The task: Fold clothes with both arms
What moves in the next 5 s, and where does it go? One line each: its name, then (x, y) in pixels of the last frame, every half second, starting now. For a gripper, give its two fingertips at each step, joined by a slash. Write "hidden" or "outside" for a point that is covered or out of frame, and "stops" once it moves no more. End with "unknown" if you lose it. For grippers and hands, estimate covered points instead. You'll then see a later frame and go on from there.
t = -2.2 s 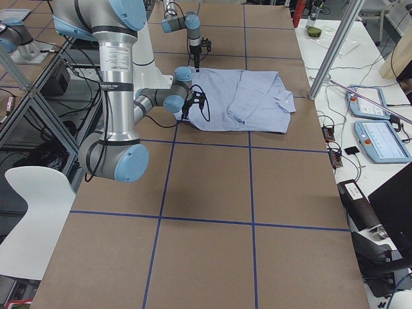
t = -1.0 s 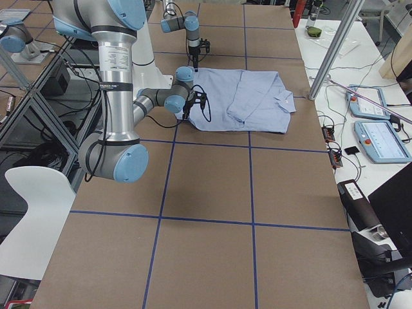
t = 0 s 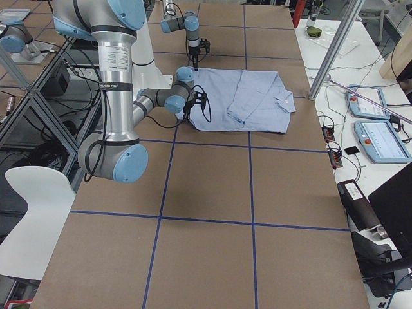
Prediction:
robot's left gripper: (196, 68)/(196, 71) (196, 68)/(196, 70) (196, 67)/(196, 69) (196, 66)/(196, 69) (196, 66)/(195, 69) (195, 67)/(195, 69) (195, 67)/(195, 70) (195, 68)/(195, 69) (195, 68)/(195, 68) (192, 60)/(192, 60) (189, 54)/(189, 54)
robot's right gripper: (188, 119)/(188, 119) (188, 119)/(188, 119) (188, 119)/(188, 119) (188, 119)/(188, 120) (188, 120)/(188, 120) (188, 120)/(188, 120) (188, 120)/(188, 120) (188, 120)/(188, 120) (188, 120)/(188, 120) (189, 116)/(189, 116) (190, 109)/(189, 109)

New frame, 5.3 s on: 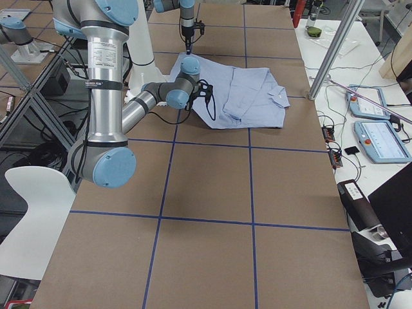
light blue shirt: (232, 95) (232, 95) (232, 95) (227, 94) (220, 94) (218, 94) (218, 94) (220, 95) (225, 95) (230, 96) (233, 96)
robot's left gripper: (188, 54)/(188, 54) (188, 55)/(188, 55) (188, 55)/(188, 55) (186, 52)/(186, 52) (177, 48)/(177, 48) (172, 46)/(172, 46) (172, 48)/(172, 48) (179, 48)/(179, 48) (199, 48)/(199, 48) (217, 46)/(217, 46) (226, 51)/(226, 51)
robot's right gripper: (190, 108)/(190, 109) (190, 110)/(190, 110) (191, 108)/(191, 109) (190, 104)/(190, 105) (178, 104)/(178, 104) (171, 107)/(171, 107) (178, 108)/(178, 108) (191, 107)/(191, 107) (211, 102)/(211, 102) (228, 96)/(228, 96) (240, 98)/(240, 98)

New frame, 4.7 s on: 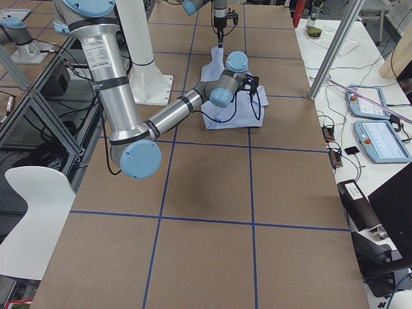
robot's left gripper: (220, 47)/(220, 47) (229, 52)/(229, 52) (237, 55)/(237, 55) (241, 58)/(241, 58) (241, 59)/(241, 59) (241, 60)/(241, 60) (242, 60)/(242, 60) (243, 51)/(245, 56) (242, 45)/(244, 51) stops
robot's right gripper: (232, 97)/(232, 97) (243, 99)/(243, 99) (247, 102)/(247, 102) (251, 106)/(251, 106) (254, 111)/(254, 111) (255, 113)/(255, 113) (256, 110)/(256, 111) (256, 103)/(254, 113) (242, 101)/(238, 116) (228, 112)/(224, 126) (222, 117)/(219, 130)

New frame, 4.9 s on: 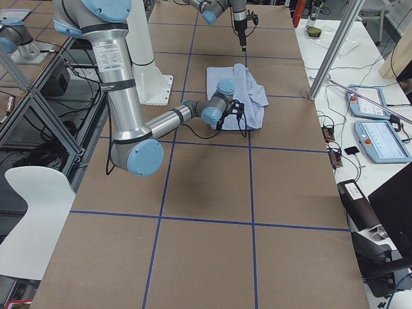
light blue shirt: (236, 98) (236, 98) (236, 98) (235, 98) (232, 99) (219, 107) (207, 111) (195, 115) stops
robot's left gripper: (242, 45)/(244, 51) (242, 45)/(244, 52) (242, 46)/(244, 52) (242, 46)/(244, 52) (242, 46)/(244, 52) (242, 45)/(244, 51) (242, 45)/(244, 51) (242, 45)/(244, 51) (239, 45)/(241, 51) (213, 56)/(215, 61) (193, 66)/(196, 72)
robot's right gripper: (223, 116)/(219, 130) (220, 119)/(217, 131) (219, 121)/(217, 128) (217, 120)/(216, 122) (208, 119)/(208, 119) (184, 122)/(184, 123) (159, 123)/(159, 123) (149, 119)/(149, 119) (157, 111)/(155, 121) (185, 97)/(182, 114) (197, 91)/(195, 109)

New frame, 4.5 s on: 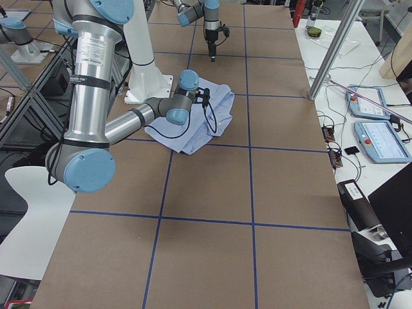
light blue shirt: (192, 117) (192, 117) (192, 117) (192, 117) (192, 117) (193, 116) (194, 115) (196, 113) (198, 112) (211, 108) (225, 104)
robot's left gripper: (212, 56)/(213, 61) (193, 66)/(196, 72) (193, 73)/(197, 80) (194, 75)/(198, 82) (195, 77)/(199, 83) (195, 78)/(198, 83) (196, 79)/(198, 82) (198, 79)/(198, 79) (204, 75)/(204, 75) (224, 69)/(224, 69) (251, 75)/(251, 75)
robot's right gripper: (186, 97)/(183, 114) (197, 91)/(195, 108) (199, 89)/(197, 106) (200, 90)/(198, 107) (201, 91)/(199, 108) (201, 91)/(199, 109) (202, 92)/(200, 109) (202, 92)/(200, 109) (202, 93)/(200, 110) (204, 94)/(201, 111) (207, 94)/(204, 111)

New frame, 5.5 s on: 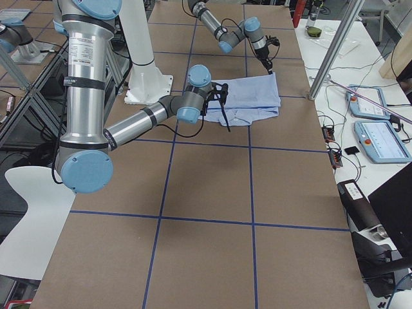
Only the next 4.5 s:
robot's left gripper: (270, 74)/(270, 74) (278, 74)/(278, 74) (278, 74)/(278, 74) (275, 70)/(279, 73) (263, 63)/(267, 66) (255, 56)/(258, 60) stops
robot's right gripper: (208, 94)/(205, 111) (210, 94)/(207, 112) (211, 95)/(209, 112) (213, 94)/(211, 111) (222, 86)/(221, 102) (232, 80)/(232, 92) (240, 80)/(242, 89) (239, 86)/(242, 92) (237, 92)/(242, 96) (236, 93)/(241, 97)

